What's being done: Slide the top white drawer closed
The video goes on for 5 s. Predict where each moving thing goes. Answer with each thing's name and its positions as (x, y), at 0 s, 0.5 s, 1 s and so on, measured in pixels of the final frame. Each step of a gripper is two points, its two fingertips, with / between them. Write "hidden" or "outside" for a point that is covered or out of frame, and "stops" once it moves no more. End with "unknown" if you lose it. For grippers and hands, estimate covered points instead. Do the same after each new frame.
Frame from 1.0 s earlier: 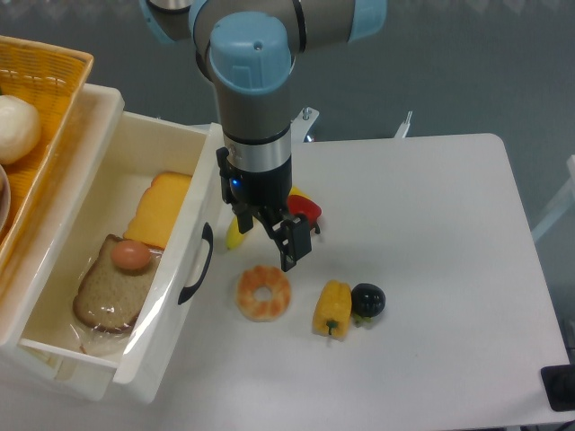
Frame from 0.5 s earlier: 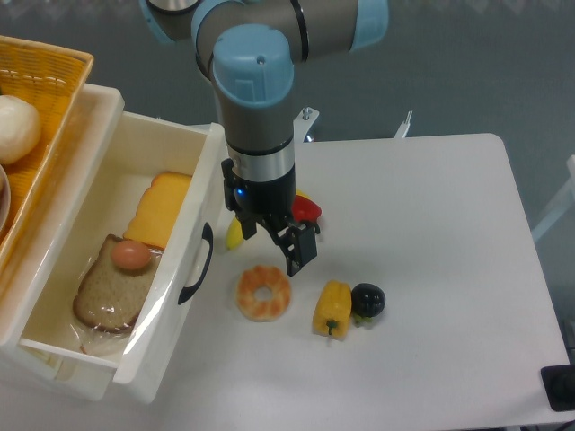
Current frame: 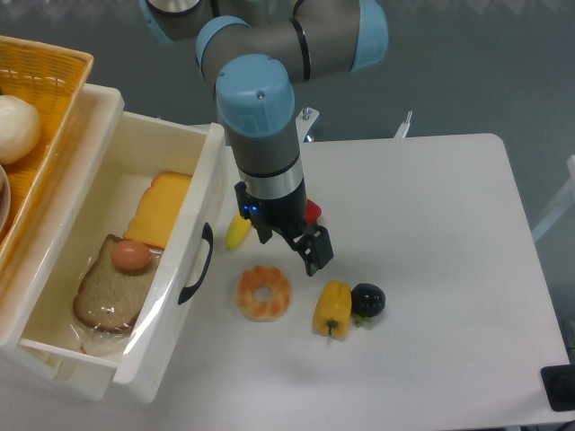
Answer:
white drawer with black handle: (131, 252) (131, 252) (131, 252) (131, 252) (131, 252) (131, 252) (131, 252) (128, 251) (116, 247) (103, 244) (92, 241)
gripper: (311, 273)/(268, 242) (322, 267)/(271, 248) (328, 278)/(274, 267) (326, 291)/(274, 281) (285, 301)/(235, 288) (278, 302)/(228, 289) (273, 301)/(223, 287) (267, 300)/(217, 285) (253, 296)/(202, 279) (234, 296)/(183, 277) (215, 296)/(165, 273)

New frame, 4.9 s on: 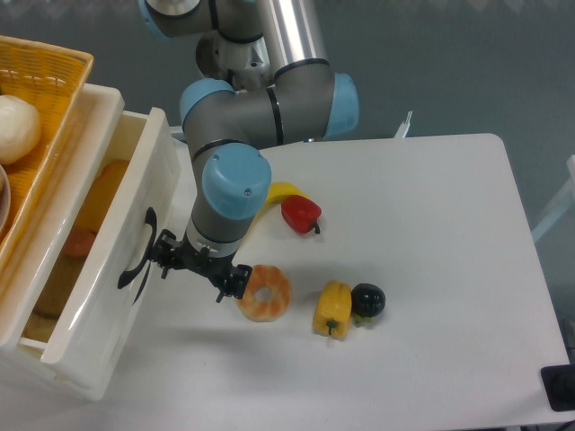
white drawer with black handle: (93, 242) (87, 240) (81, 238) (78, 236) (76, 235) stops
gripper: (216, 296)/(166, 274) (203, 295)/(154, 272) (197, 295)/(148, 271) (193, 295)/(144, 270) (191, 294)/(142, 269) (191, 294)/(142, 269) (187, 294)/(138, 268) (187, 294)/(138, 268) (223, 292)/(176, 263) (259, 280)/(220, 243) (333, 249)/(297, 211)

